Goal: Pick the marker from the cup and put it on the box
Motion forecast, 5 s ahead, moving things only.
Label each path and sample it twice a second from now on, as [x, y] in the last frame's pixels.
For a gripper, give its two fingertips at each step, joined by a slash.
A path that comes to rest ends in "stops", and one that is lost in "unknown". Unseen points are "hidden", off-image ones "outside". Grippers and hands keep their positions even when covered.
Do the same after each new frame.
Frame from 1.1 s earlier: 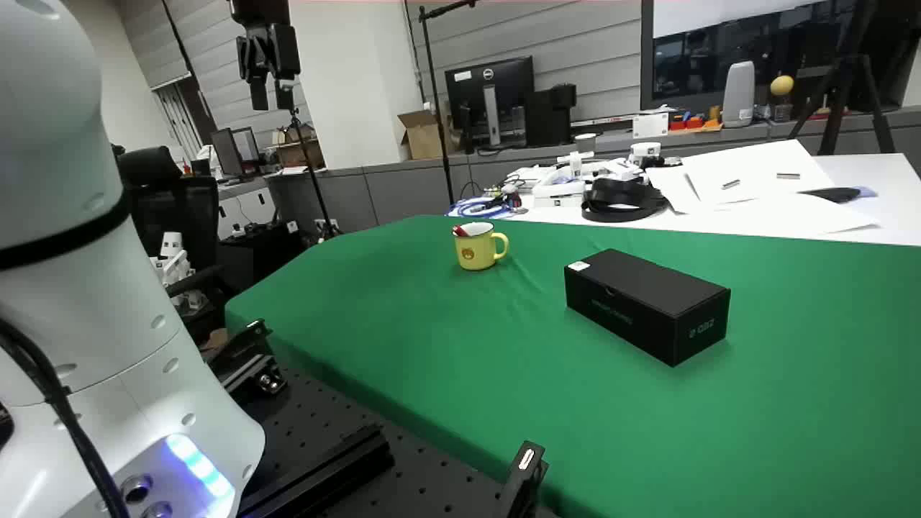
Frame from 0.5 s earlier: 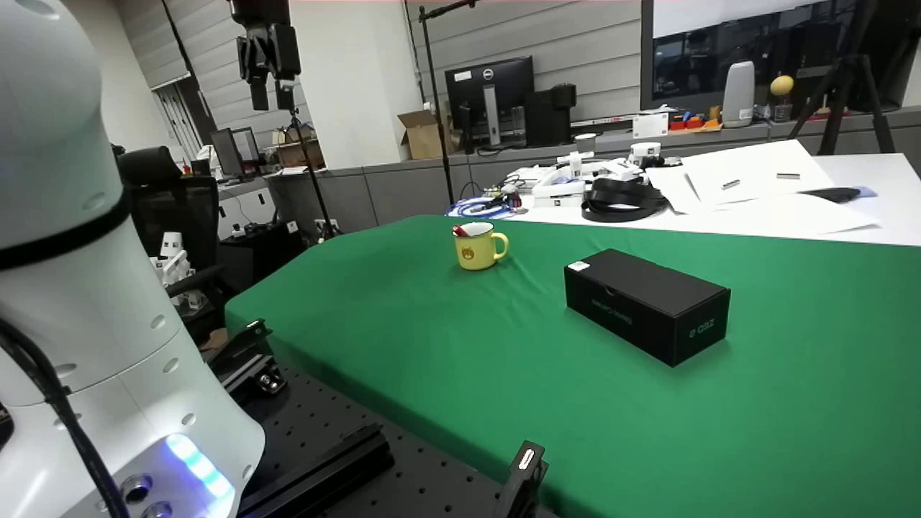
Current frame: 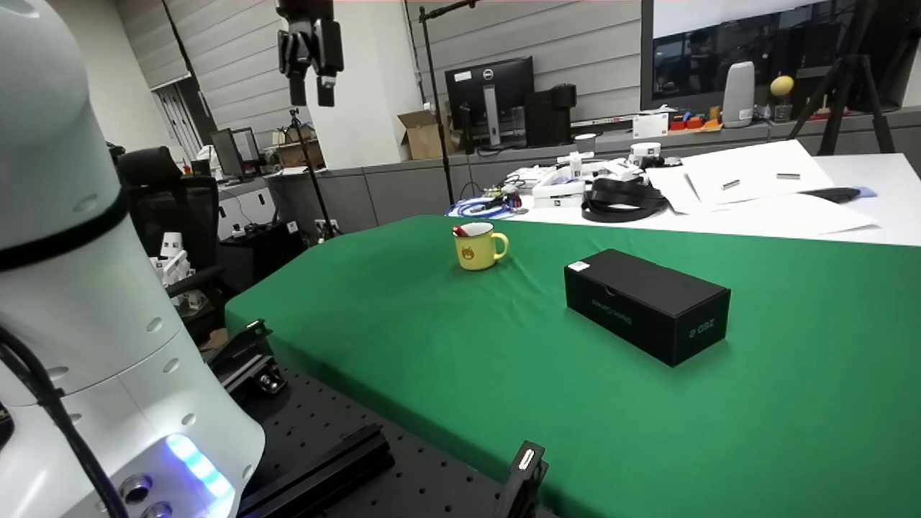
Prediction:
marker with red cap: [473, 245] [473, 245] [473, 245] [473, 245] [473, 245] [473, 245] [473, 245] [473, 245] [472, 239] [467, 218] [462, 197]
gripper: [326, 107]/[300, 106] [418, 104]/[389, 97] [461, 121]/[435, 110] [467, 123]/[441, 112] [467, 141]/[441, 129] [469, 198]/[446, 183] [462, 225]/[444, 205] [465, 235]/[451, 217] [461, 235]/[455, 227] [458, 224]/[454, 219] [452, 185]/[448, 180]

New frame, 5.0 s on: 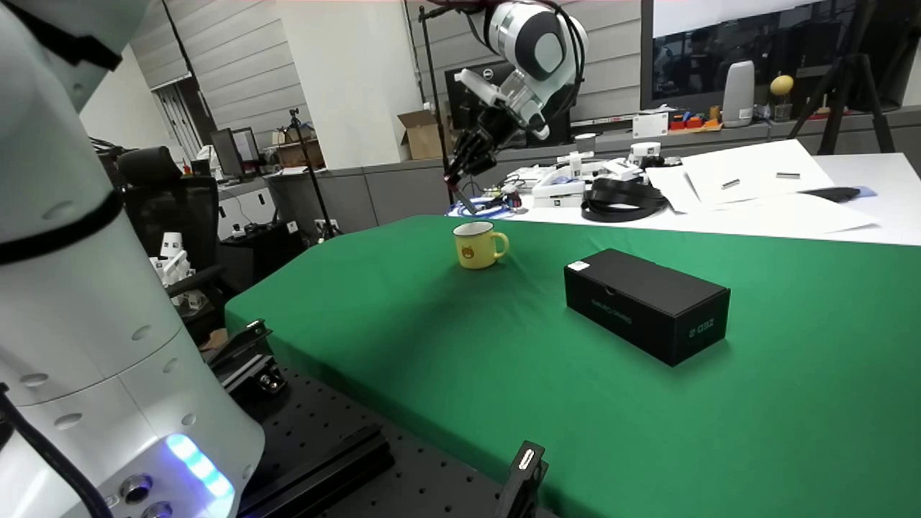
marker with red cap: [462, 197] [498, 182] [568, 177] [621, 182] [622, 185] [633, 203] [647, 223] [659, 243] [657, 259] [651, 266] [649, 268]
gripper: [452, 185]/[448, 180] [482, 169]/[477, 166] [545, 168]/[540, 167] [591, 176]/[588, 175] [586, 182]/[584, 180] [610, 179]/[609, 176] [620, 203]/[622, 198] [616, 236]/[621, 232] [613, 251]/[619, 246] [608, 257]/[614, 253] [605, 259]/[614, 254]

